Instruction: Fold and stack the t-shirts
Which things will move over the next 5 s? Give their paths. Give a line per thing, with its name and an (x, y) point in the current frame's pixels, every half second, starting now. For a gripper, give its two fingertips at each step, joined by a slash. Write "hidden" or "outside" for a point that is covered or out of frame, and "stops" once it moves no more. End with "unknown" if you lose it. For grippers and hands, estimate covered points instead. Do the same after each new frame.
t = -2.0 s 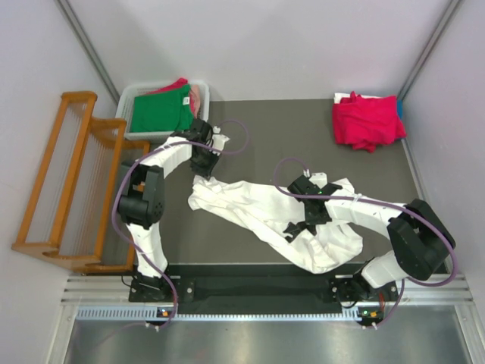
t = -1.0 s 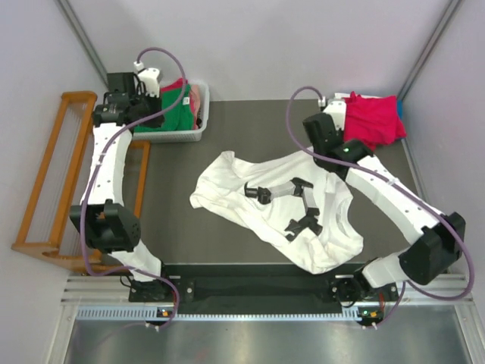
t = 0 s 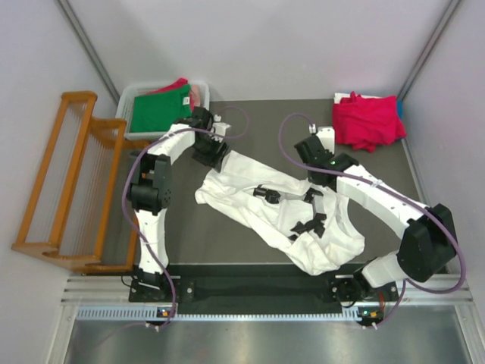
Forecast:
white t-shirt with robot print: (285, 211) (285, 211) (285, 211) (285, 211) (285, 211) (285, 211) (285, 207) (283, 194) (282, 182) (280, 177) (277, 176)
robot's left gripper: (208, 165)/(219, 171) (218, 163)/(229, 171) (220, 165)/(229, 172) (221, 170)/(230, 177) (221, 170)/(230, 176) (224, 167)/(231, 173) (227, 170)/(227, 170) (192, 117)/(192, 117) (143, 120)/(143, 120) (132, 130)/(132, 130) (137, 132)/(137, 132)
robot's right gripper: (321, 174)/(321, 174) (319, 177)/(319, 177) (319, 177)/(319, 177) (319, 177)/(319, 177) (318, 177)/(318, 177) (318, 178)/(318, 178) (318, 178)/(318, 178) (335, 159)/(335, 159) (370, 151)/(370, 151) (391, 133)/(391, 133) (382, 133)/(382, 133)

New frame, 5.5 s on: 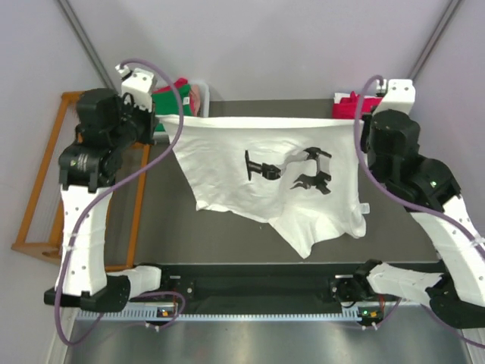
white t-shirt with robot print: (274, 174) (272, 200) (270, 226) (261, 228) (263, 227) (263, 220) (261, 215) (260, 218) (260, 224) (262, 233) (264, 236)
robot's left gripper: (154, 119)/(154, 119) (138, 97)/(138, 97) (51, 171)/(51, 171) (143, 139)/(143, 139) (169, 167)/(169, 167) (172, 149)/(172, 149) (173, 142)/(173, 142) (166, 135)/(166, 135) (169, 148)/(169, 148) (172, 177)/(172, 177) (170, 198)/(170, 198)
robot's right gripper: (372, 123)/(372, 123) (356, 97)/(356, 97) outside (352, 145)/(352, 145) (338, 145)/(338, 145) (330, 139)/(330, 139) (329, 134)/(329, 134) (332, 160)/(332, 160) (339, 170)/(339, 170) (333, 188)/(333, 188) (331, 203)/(331, 203)

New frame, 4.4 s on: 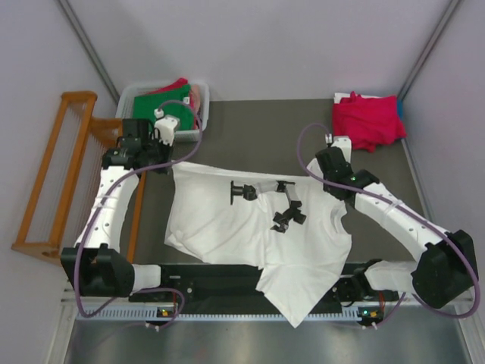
robot's left gripper: (170, 165)/(170, 165) (172, 195)/(172, 195) (169, 199)/(169, 199) (166, 198)/(172, 200) (168, 190)/(174, 191) (181, 190)/(186, 191) (188, 184)/(192, 185) (188, 185)/(192, 187) (173, 196)/(178, 196) (174, 198)/(179, 199) (181, 190)/(181, 190)
robot's right gripper: (334, 182)/(334, 182) (332, 201)/(332, 201) (330, 205)/(330, 205) (323, 216)/(327, 216) (319, 190)/(336, 191) (312, 186)/(325, 186) (323, 166)/(335, 167) (323, 178)/(334, 178) (322, 182)/(333, 183) (322, 182)/(332, 182) (321, 180)/(329, 180)

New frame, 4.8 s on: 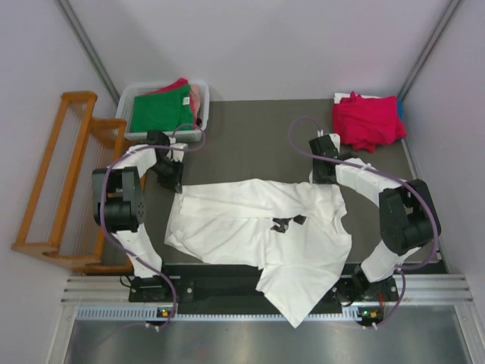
white t-shirt with robot print: (264, 237) (263, 237) (261, 234) (256, 231) stops
robot's left gripper: (179, 192)/(181, 192) (181, 189)/(181, 189) (179, 186)/(179, 186) (166, 176)/(166, 176) (166, 177)/(166, 177) (165, 175)/(165, 175) (166, 175)/(166, 175) (158, 176)/(177, 177) (160, 208)/(179, 214) (163, 207)/(179, 211) (164, 201)/(179, 204)
robot's right gripper: (320, 180)/(330, 180) (321, 179)/(329, 180) (322, 179)/(328, 179) (322, 179)/(332, 179) (336, 184)/(336, 184) (340, 186)/(356, 190) (333, 177)/(348, 180) (327, 175)/(342, 177) (327, 181)/(342, 182) (327, 186)/(339, 187) (325, 187)/(335, 187)

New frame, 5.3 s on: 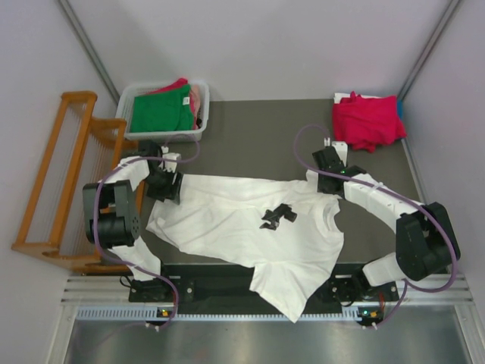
robot's left gripper: (164, 201)/(178, 204) (165, 202)/(177, 204) (161, 201)/(173, 204) (162, 201)/(168, 202) (162, 206)/(171, 208) (166, 207)/(166, 207) (163, 205)/(171, 207) (163, 198)/(172, 200) (168, 199)/(168, 199) (164, 197)/(165, 197) (164, 206)/(165, 207)

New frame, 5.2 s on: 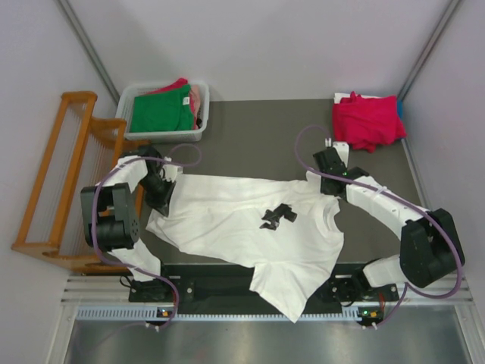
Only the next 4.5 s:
robot's left gripper: (167, 216)/(167, 216) (163, 222)/(164, 222) (158, 215)/(167, 217) (159, 205)/(176, 208) (164, 201)/(181, 204) (164, 203)/(180, 206) (162, 205)/(178, 209) (161, 204)/(178, 209) (161, 203)/(177, 208) (160, 197)/(177, 201)
robot's right gripper: (329, 187)/(333, 188) (329, 187)/(334, 187) (322, 192)/(334, 193) (306, 213)/(316, 211) (302, 216)/(311, 215) (300, 211)/(307, 210) (304, 210)/(304, 210) (311, 216)/(311, 216) (312, 238)/(315, 238) (303, 201)/(323, 201)

